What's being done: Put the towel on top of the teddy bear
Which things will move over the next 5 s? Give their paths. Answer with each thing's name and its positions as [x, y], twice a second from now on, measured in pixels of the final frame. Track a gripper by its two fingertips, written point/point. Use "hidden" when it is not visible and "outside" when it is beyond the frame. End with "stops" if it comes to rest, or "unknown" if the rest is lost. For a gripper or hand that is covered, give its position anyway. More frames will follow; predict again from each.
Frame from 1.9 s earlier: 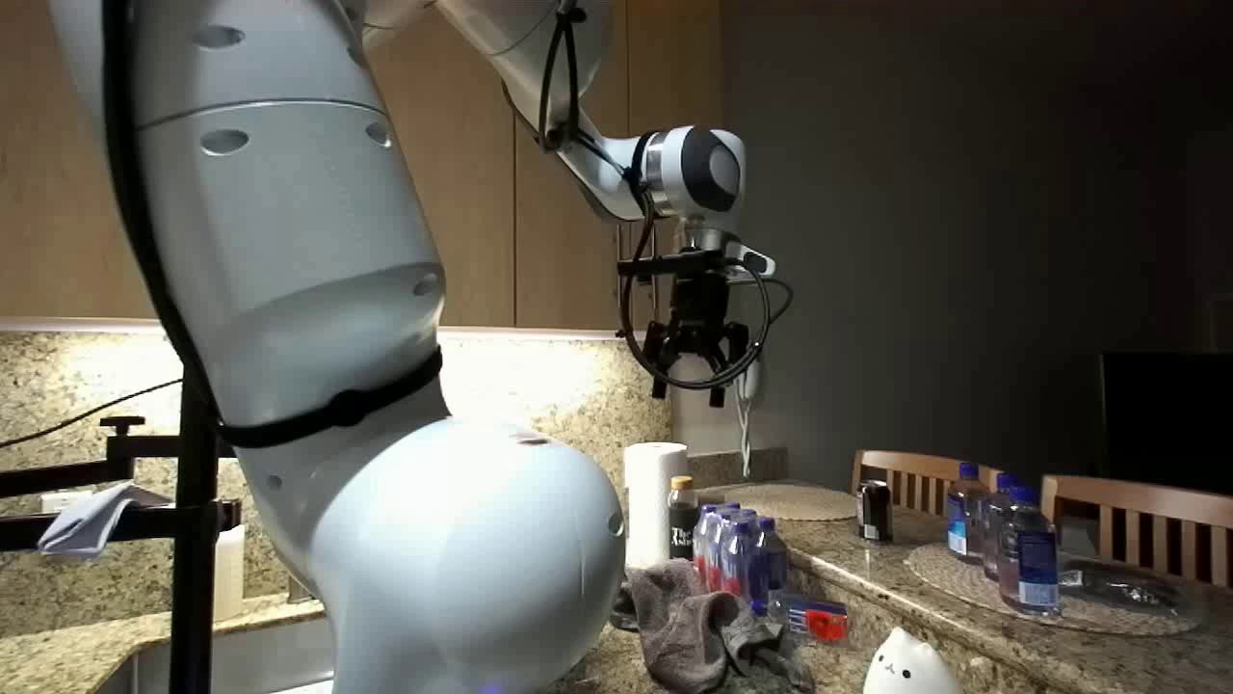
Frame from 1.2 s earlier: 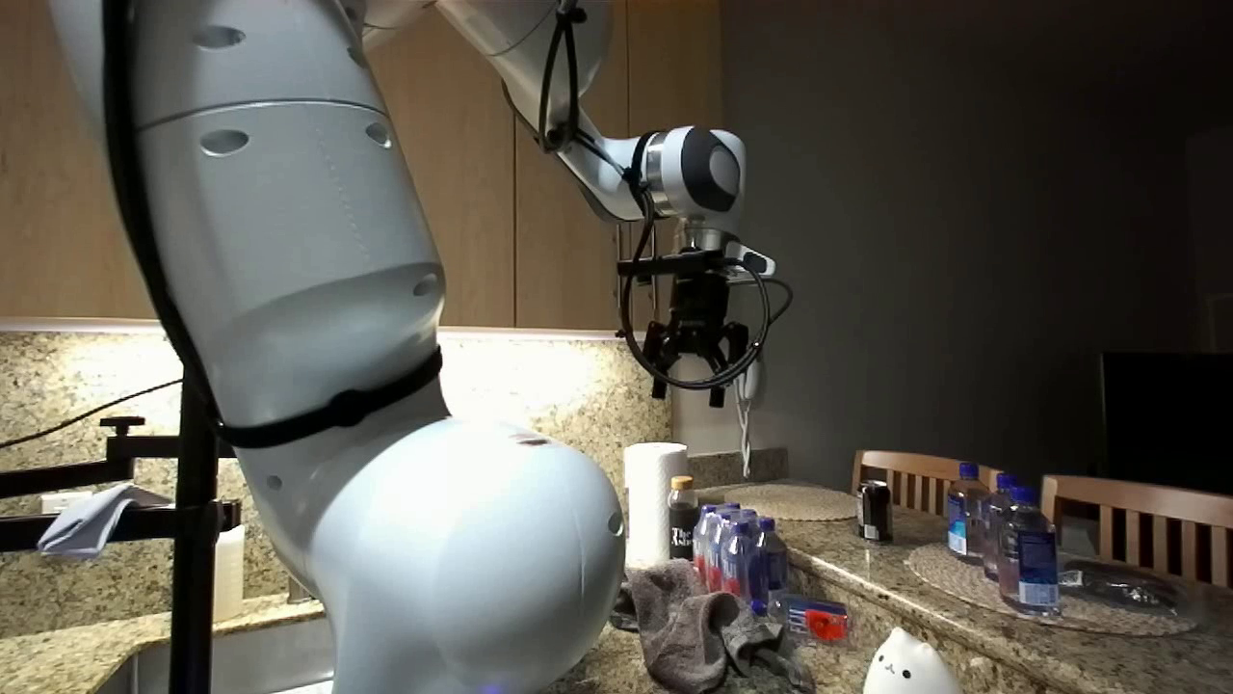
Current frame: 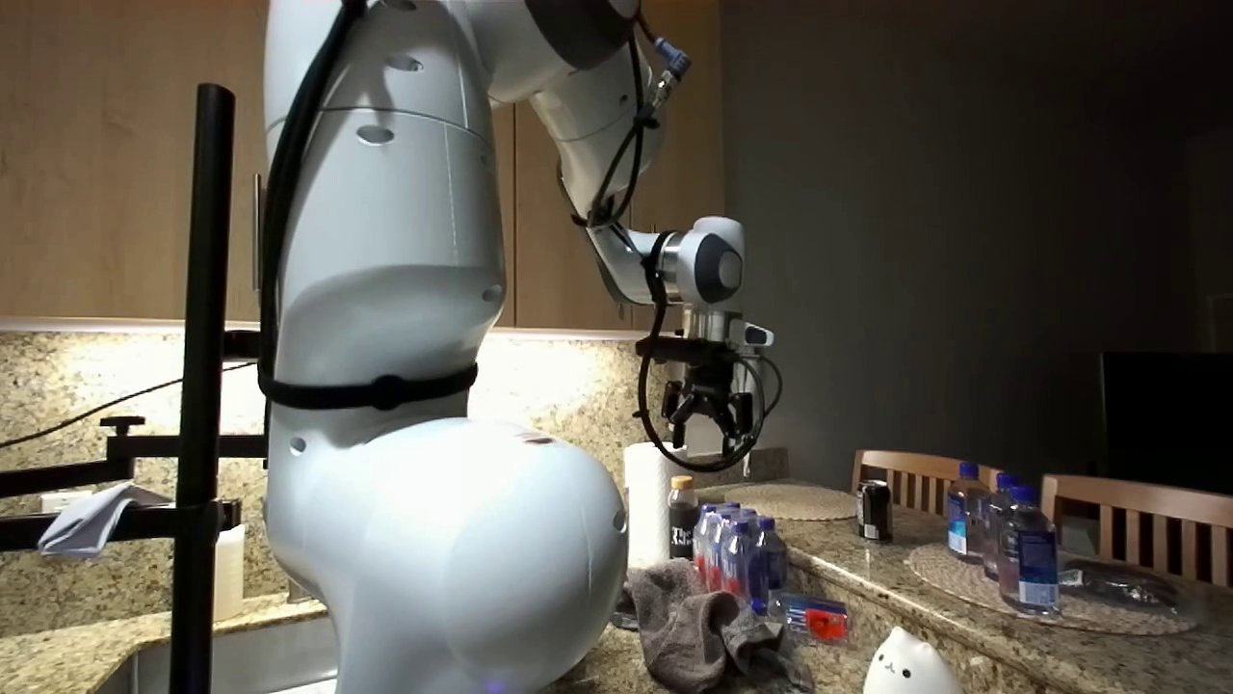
gripper: [726, 463]/[680, 451] [725, 486]/[679, 475] [703, 475]/[660, 463] [687, 527]/[655, 510] [719, 580]/[690, 562] [744, 611]/[714, 593] [750, 638]/[721, 615] [742, 642]/[713, 615] [742, 647]/[715, 618] [749, 648]/[720, 619] [755, 655]/[724, 626]

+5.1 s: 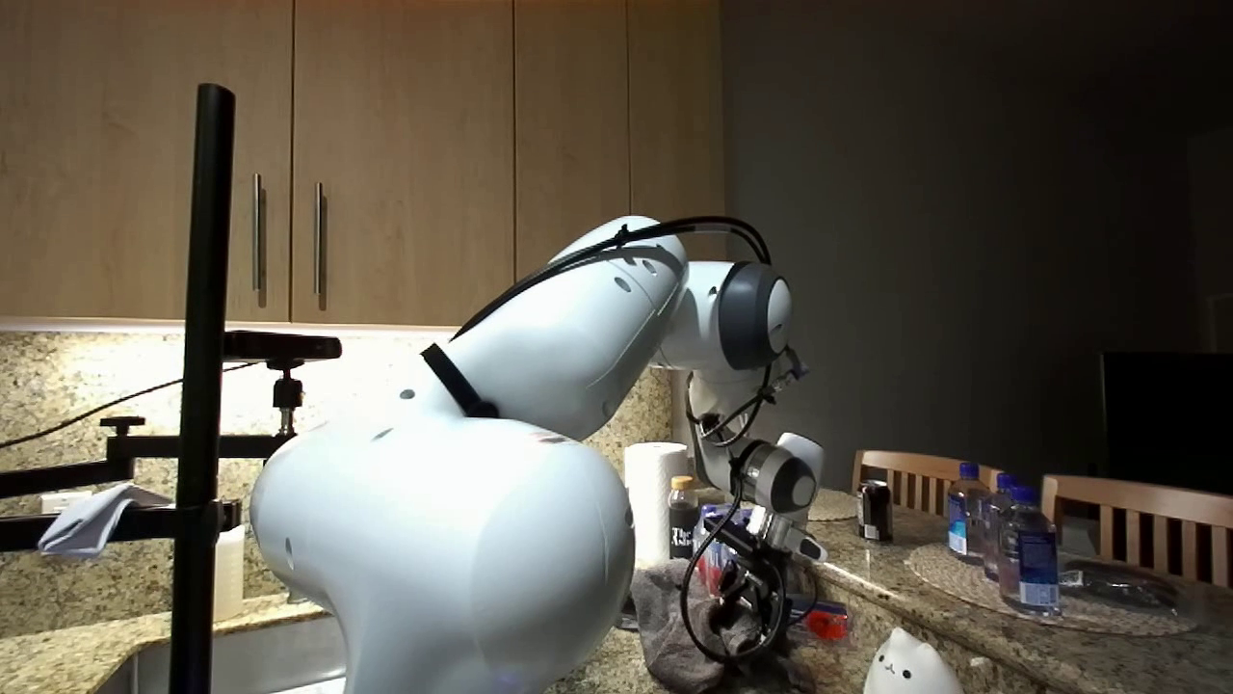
grey towel: [705, 634] [705, 634] [703, 634] [697, 631] [697, 623] [712, 618] [737, 617] [761, 615] [782, 605] [801, 592] [828, 588]
gripper: [755, 654]/[724, 625] [739, 659]/[709, 629] [727, 651]/[707, 633] [706, 635]/[699, 629] [704, 602]/[698, 598] [720, 571]/[714, 567] [764, 546]/[756, 544] [809, 531]/[800, 529] [829, 509]/[820, 508] [839, 480]/[829, 480] [869, 463]/[859, 463]

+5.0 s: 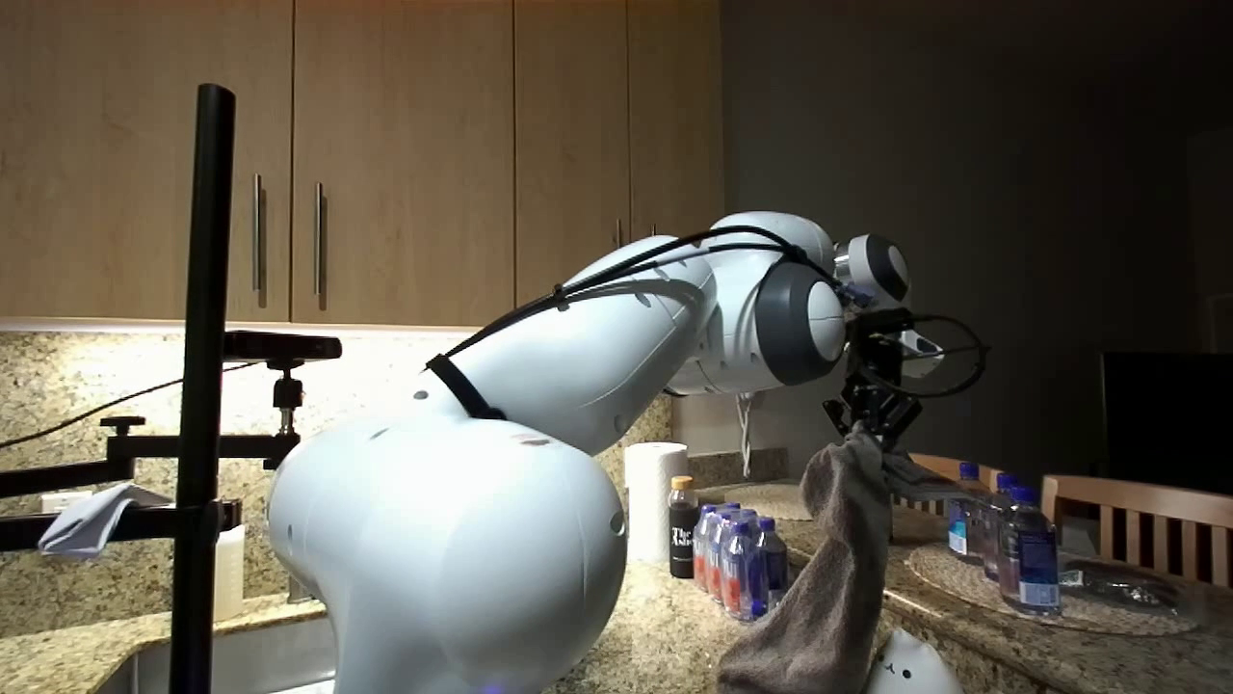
grey towel: [828, 588] [855, 604] [881, 621] [904, 635] [913, 640] [939, 644] [958, 651] [967, 661] [969, 667] [902, 678] [898, 679]
gripper: [869, 463]/[859, 463] [937, 468]/[924, 467] [962, 547]/[948, 544] [943, 579]/[930, 575] [957, 584]/[945, 580] [1020, 589]/[1008, 587] [1075, 613]/[1062, 611] [1099, 649]/[1084, 647] [1124, 663]/[1089, 658] [1116, 648]/[1037, 638] [1095, 629]/[1004, 618]

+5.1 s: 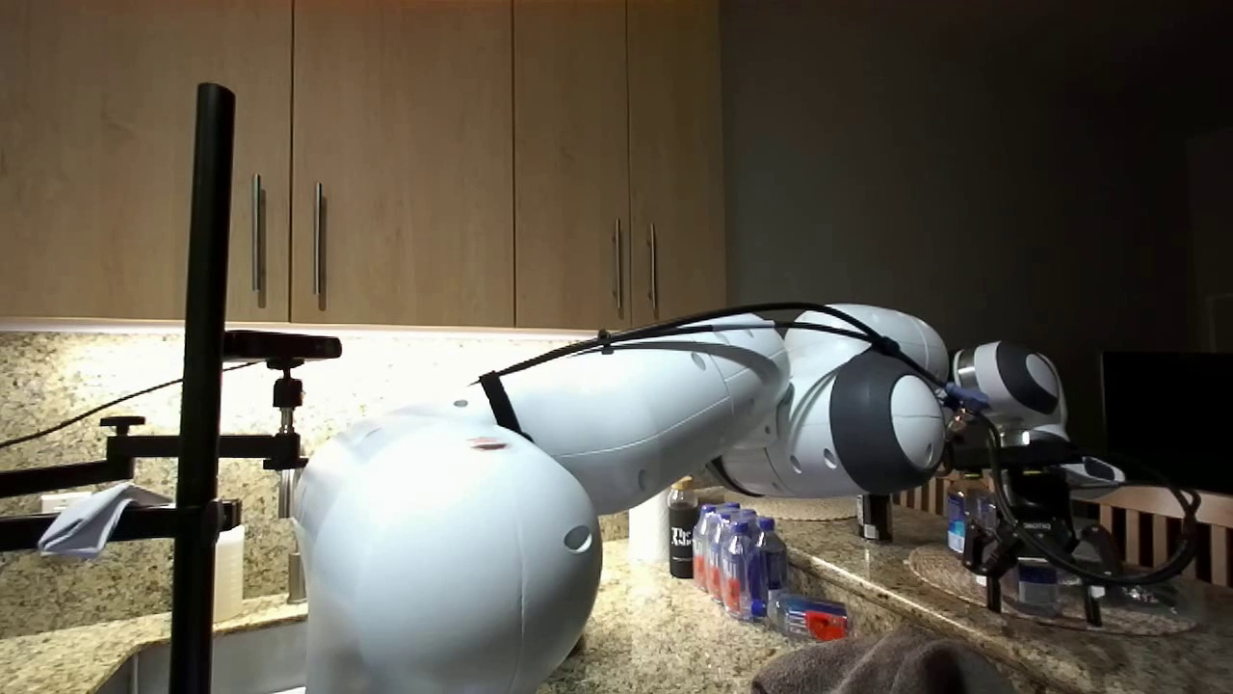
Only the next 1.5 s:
gripper: [1093, 624]/[1002, 613] [1053, 554]/[971, 547] [964, 478]/[898, 470] [907, 440]/[851, 434]

